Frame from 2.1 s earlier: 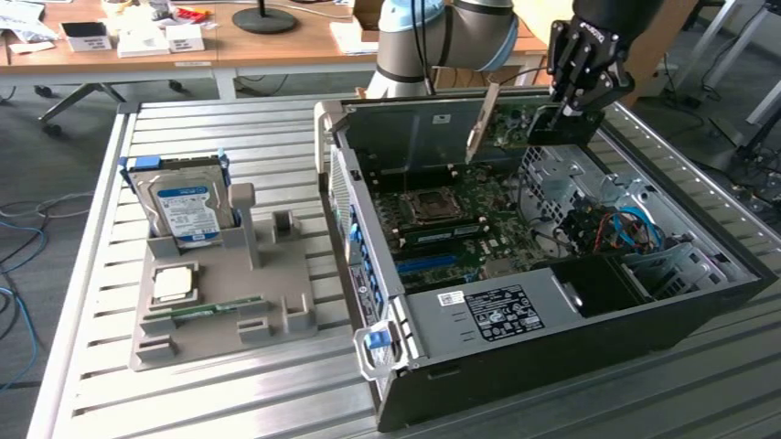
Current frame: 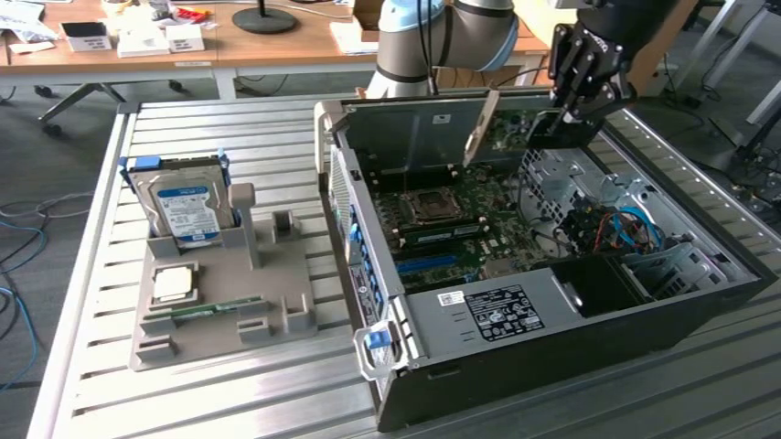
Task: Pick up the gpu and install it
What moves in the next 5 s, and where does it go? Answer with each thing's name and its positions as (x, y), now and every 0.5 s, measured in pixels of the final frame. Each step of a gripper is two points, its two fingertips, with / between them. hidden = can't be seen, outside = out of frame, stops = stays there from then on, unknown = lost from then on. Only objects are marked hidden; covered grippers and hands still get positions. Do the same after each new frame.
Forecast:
graphics card with metal bracket: (532, 128) (530, 131) (528, 134) (526, 137) (524, 140) (523, 143) (522, 144) stops
gripper: (552, 120)/(558, 129) (548, 123)/(554, 133) (547, 131)/(552, 141) (546, 133)/(552, 143) (546, 133)/(552, 143) (544, 136)/(550, 146) stops

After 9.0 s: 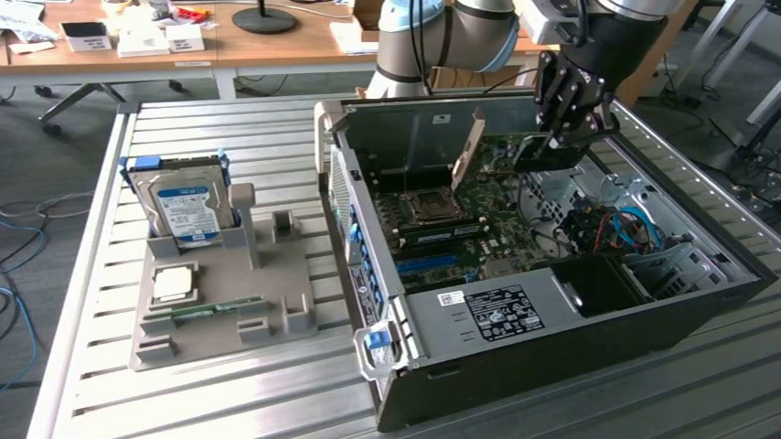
graphics card with metal bracket: (516, 152) (516, 152) (516, 153) (516, 153) (515, 154) (514, 156) (512, 158) (510, 161) (507, 163) (505, 166) (503, 168)
gripper: (538, 144)/(544, 155) (538, 145)/(544, 155) (538, 145)/(544, 155) (538, 145)/(544, 155) (538, 145)/(543, 156) (537, 146)/(543, 156) (535, 149)/(540, 159) (534, 151)/(539, 161) (530, 152)/(536, 162) (528, 156)/(534, 166) (525, 161)/(531, 171)

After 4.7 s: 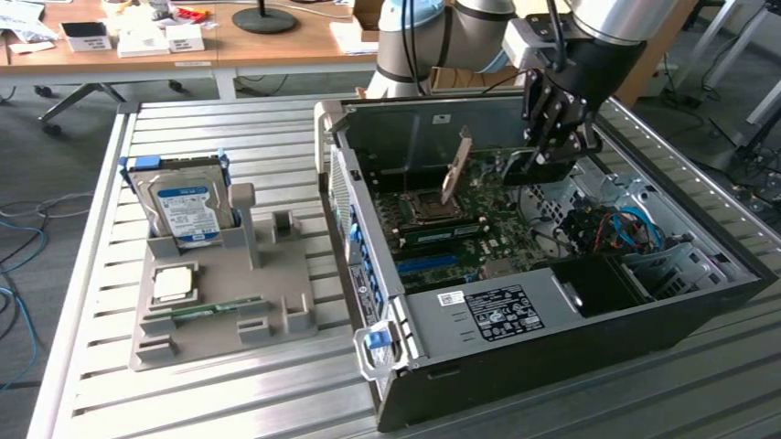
gripper: (527, 158)/(533, 168) (524, 162)/(530, 173) (524, 163)/(529, 173) (521, 163)/(527, 174) (520, 165)/(525, 175) (519, 166)/(524, 177) stops

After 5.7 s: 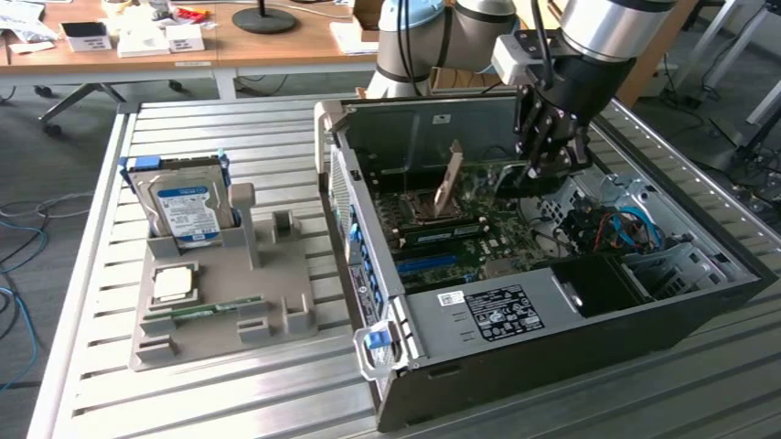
graphics card with metal bracket: (495, 180) (495, 182) (495, 184) (494, 185) (491, 186) (486, 189) (482, 191) stops
gripper: (519, 172)/(524, 182) (519, 174)/(525, 185) (519, 175)/(525, 186) (518, 175)/(524, 186) (515, 177)/(521, 187) (509, 179)/(515, 190) (506, 184)/(512, 194) stops

